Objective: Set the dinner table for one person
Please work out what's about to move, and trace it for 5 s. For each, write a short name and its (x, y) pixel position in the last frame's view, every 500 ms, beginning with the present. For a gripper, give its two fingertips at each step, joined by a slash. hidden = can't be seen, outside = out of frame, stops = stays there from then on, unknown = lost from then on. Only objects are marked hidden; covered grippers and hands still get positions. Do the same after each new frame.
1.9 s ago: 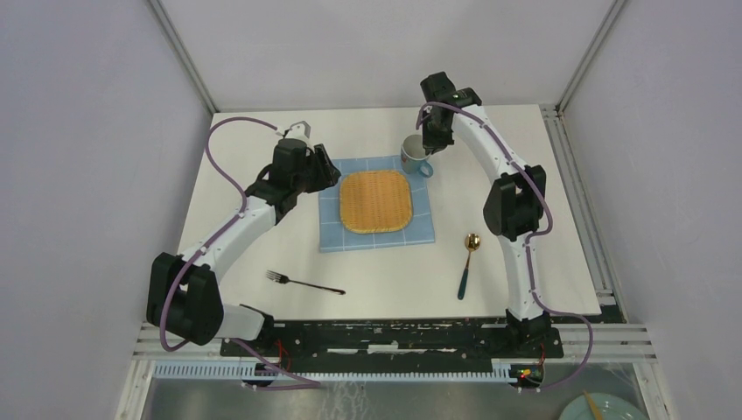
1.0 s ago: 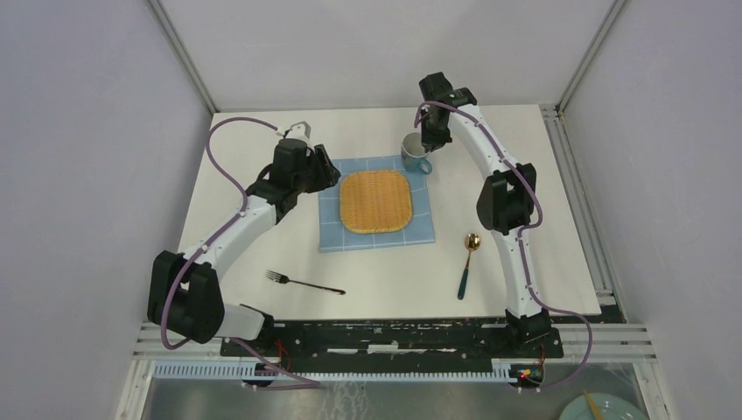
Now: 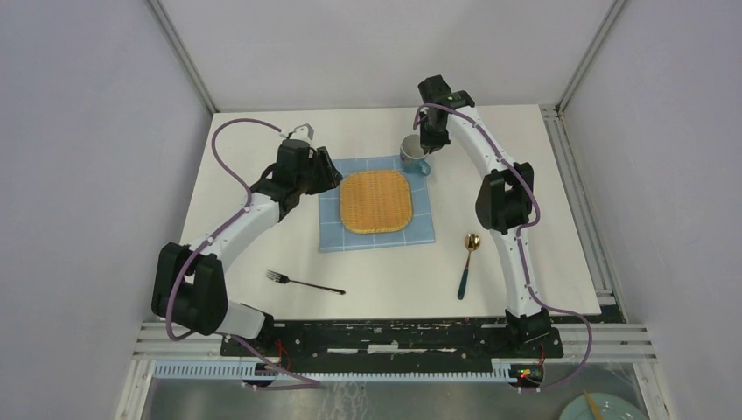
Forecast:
robot's left gripper: (327, 180)/(341, 176) (328, 181)/(342, 178) (329, 181)/(342, 178) (329, 181)/(343, 178) (329, 181)/(343, 177) (328, 180)/(342, 176) (327, 177)/(333, 176) (323, 189)/(329, 187) (321, 194)/(329, 192) (317, 197)/(327, 194) (314, 196)/(326, 193)
robot's right gripper: (428, 151)/(428, 151) (424, 152)/(428, 152) (421, 156)/(429, 156) (416, 148)/(429, 148) (417, 147)/(431, 147) (430, 134)/(445, 135) (462, 178)/(469, 179) (471, 242)/(480, 243) (466, 271)/(476, 272) (461, 273)/(474, 274) (459, 270)/(474, 272)

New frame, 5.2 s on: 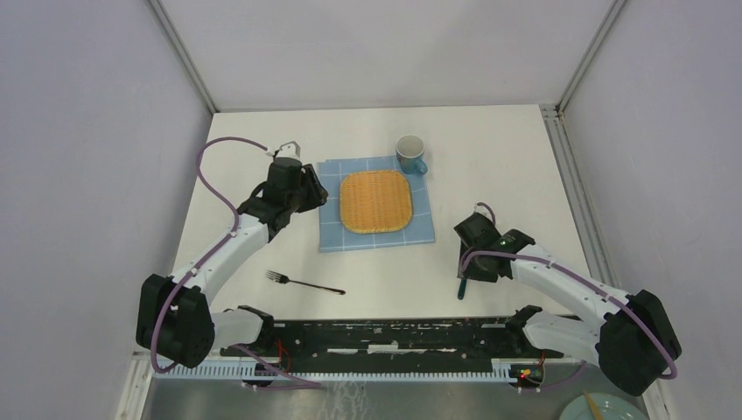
gold spoon with teal handle: (467, 265) (465, 264) (461, 261) (460, 261) (458, 253) (443, 238) (429, 224) (422, 211) (420, 204) stops
robot's right gripper: (461, 276)/(476, 278) (458, 275)/(470, 277) (457, 269)/(459, 270) (459, 268)/(459, 268) (460, 260)/(460, 260) (445, 244)/(445, 244) (431, 230)/(431, 230) (424, 214)/(424, 214) (424, 209)/(424, 209) stops

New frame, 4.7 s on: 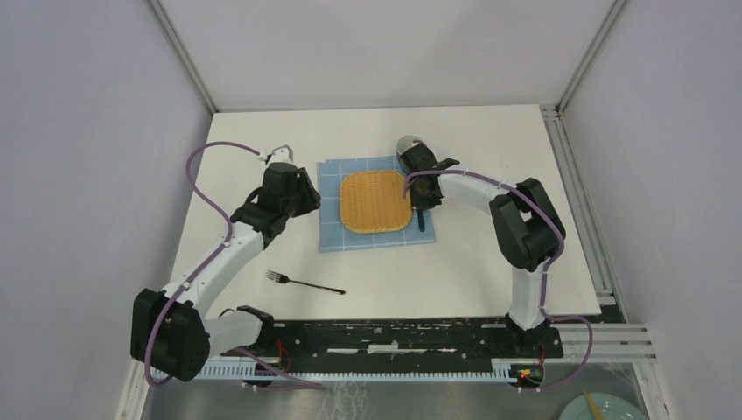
robot's left gripper: (306, 200)/(318, 196) (306, 200)/(318, 196) (306, 200)/(318, 196) (306, 199)/(318, 196) (298, 202)/(307, 198) (273, 215)/(283, 208) (251, 223)/(263, 213) (242, 231)/(254, 220) (236, 237)/(247, 226) (236, 241)/(246, 230) (215, 247)/(225, 233)
robot's right gripper: (421, 207)/(421, 207) (420, 209)/(421, 209) (421, 205)/(427, 205) (425, 195)/(433, 195) (409, 213)/(416, 211) (384, 240)/(389, 236) (354, 269)/(358, 264) (342, 283)/(345, 276) (329, 292)/(331, 285) (323, 293)/(326, 286) (321, 295)/(323, 288)

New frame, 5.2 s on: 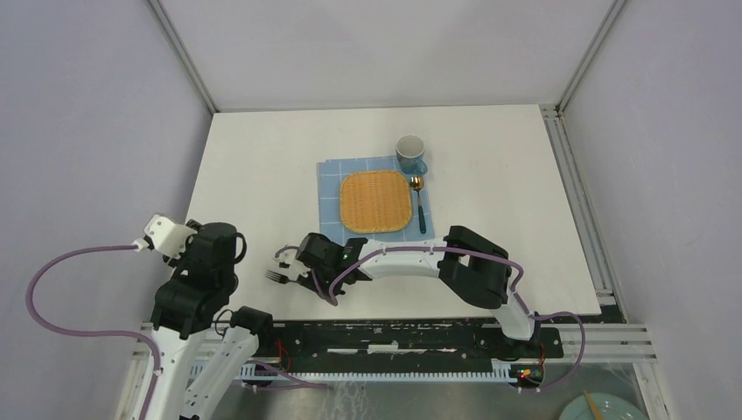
robot's right gripper: (322, 297)/(324, 290) (322, 298)/(324, 291) (314, 291)/(316, 284) (317, 289)/(319, 282) (316, 286)/(316, 286) (319, 285)/(319, 285) (320, 273)/(320, 273) (324, 275)/(325, 273) (317, 279)/(320, 275) (314, 282)/(316, 278) (314, 282)/(314, 282)

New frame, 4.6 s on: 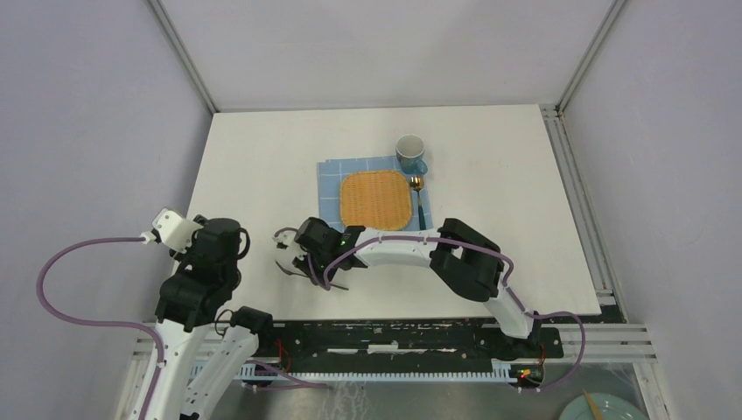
dark fork: (310, 277) (304, 274) (299, 265) (295, 247) (302, 228) stops
robot's left gripper: (210, 244)/(220, 230) (209, 244)/(220, 230) (209, 245)/(220, 230) (209, 245)/(220, 231) (209, 245)/(221, 231) (211, 245)/(222, 230) (212, 244)/(223, 230) (233, 230)/(245, 218) (265, 207)/(275, 198) (285, 195)/(295, 187) (299, 221)/(310, 214)
robot's right gripper: (314, 283)/(316, 278) (313, 282)/(313, 282) (299, 267)/(299, 267) (299, 250)/(299, 250) (305, 231)/(305, 231) (300, 228)/(307, 225) (309, 222)/(317, 216) (344, 190)/(355, 184) (383, 194)/(395, 189) (403, 183)/(417, 179) (419, 189)/(446, 185)

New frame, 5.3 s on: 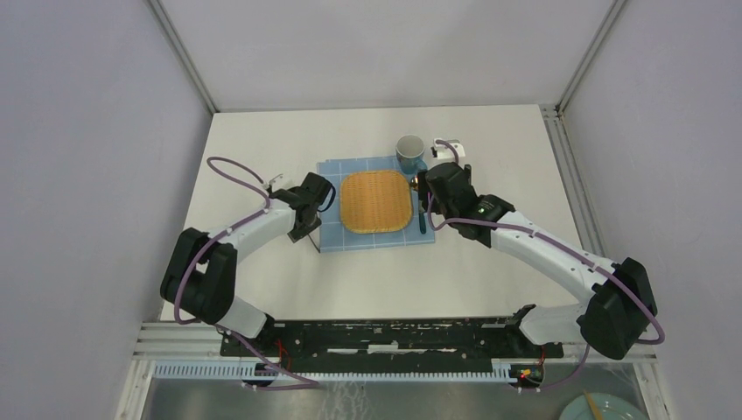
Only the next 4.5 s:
dark fork: (303, 224) (303, 224) (303, 224) (302, 220) (300, 214) (295, 214) (294, 213) (304, 208) stops
robot's left gripper: (296, 233)/(306, 226) (295, 231)/(305, 223) (299, 225)/(309, 218) (303, 222)/(303, 222) (299, 213)/(299, 213) (294, 211)/(294, 211) (293, 211)/(293, 211) (305, 203)/(305, 203) (309, 209)/(309, 209) (306, 211)/(306, 211)

